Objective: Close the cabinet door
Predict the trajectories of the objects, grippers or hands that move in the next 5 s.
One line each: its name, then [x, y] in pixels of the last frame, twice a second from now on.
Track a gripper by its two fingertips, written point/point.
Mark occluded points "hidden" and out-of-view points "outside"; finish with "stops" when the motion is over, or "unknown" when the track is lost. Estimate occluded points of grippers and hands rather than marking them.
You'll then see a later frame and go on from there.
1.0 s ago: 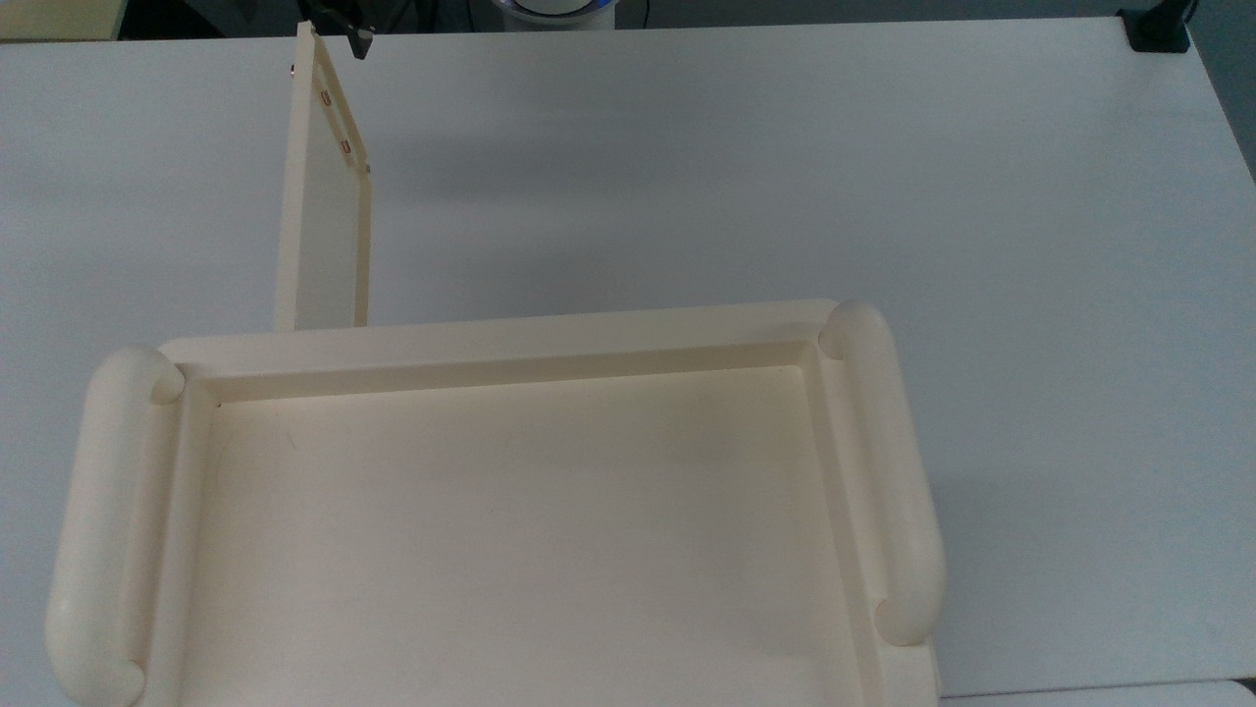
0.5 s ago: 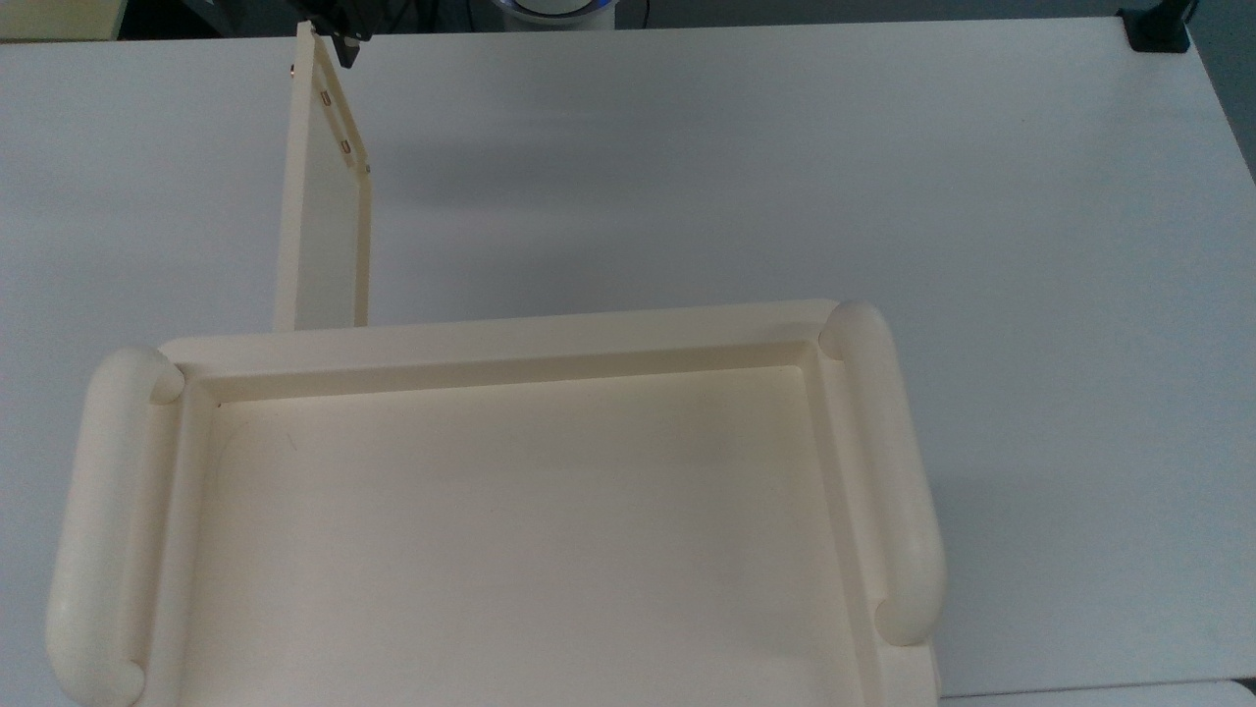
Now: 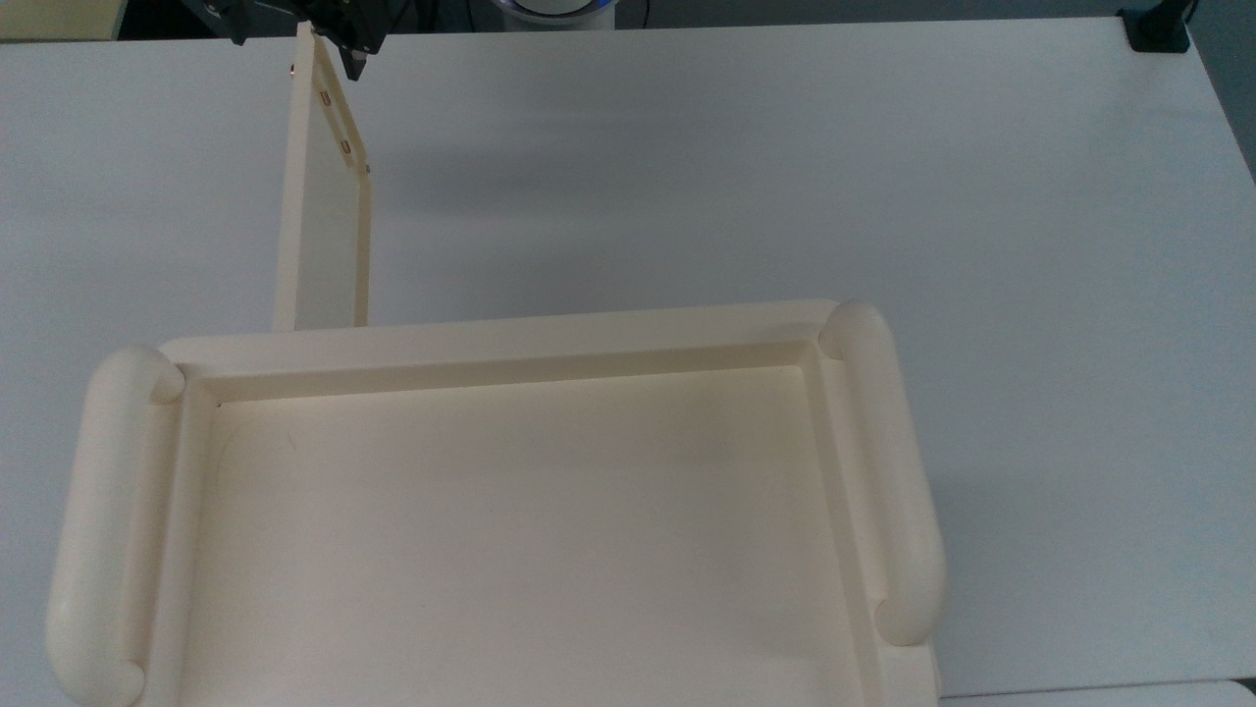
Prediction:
cream cabinet door: [324, 234] [324, 234] [324, 234] [324, 234] [324, 234] [324, 234] [324, 234] [392, 250] [468, 285] [512, 326] hidden
gripper: [254, 47]/[357, 79] [273, 49]/[377, 78] [273, 49]/[377, 78] [277, 63]/[380, 92] [287, 71]/[375, 96] [317, 91]/[343, 94] [280, 132]/[281, 131] [294, 158]/[301, 156] [435, 229]/[443, 226] [591, 304]/[599, 303] [615, 380]/[624, 380]

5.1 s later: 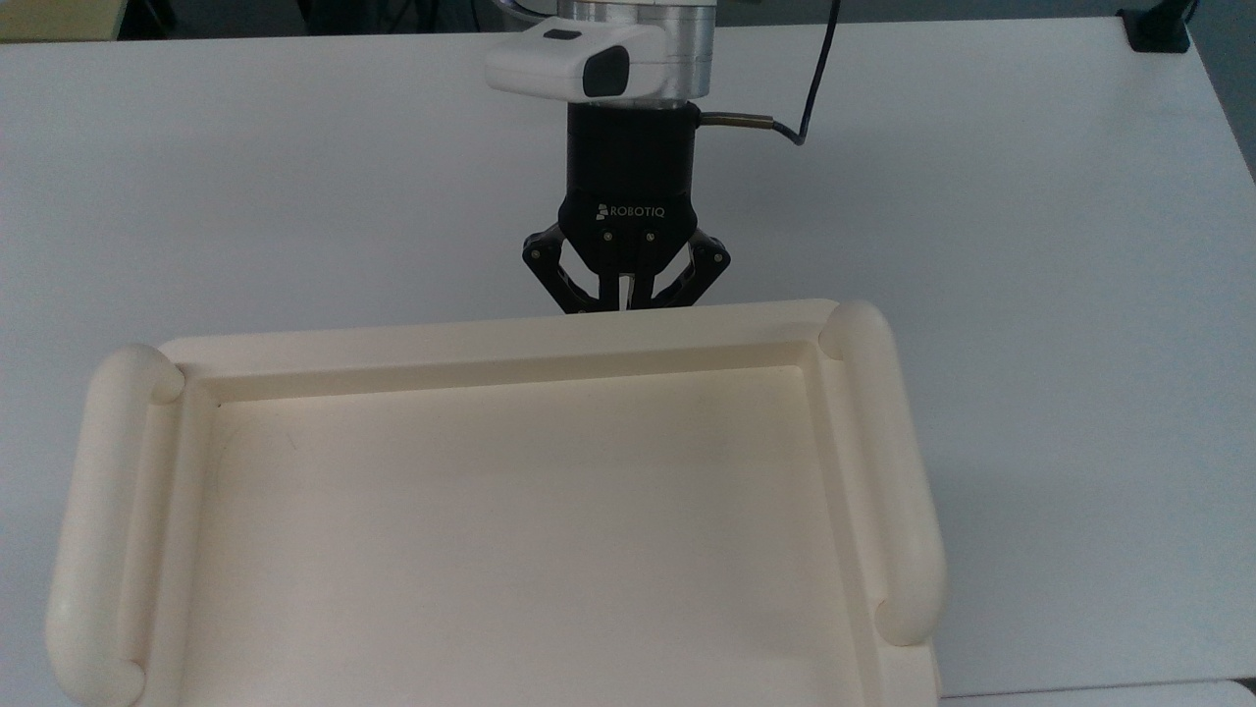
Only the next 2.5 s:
gripper: [617, 383]/[626, 383] [615, 401]/[625, 401] [607, 405]/[617, 405] [582, 387]/[590, 388] [546, 218]/[553, 219] [424, 78]/[479, 89]

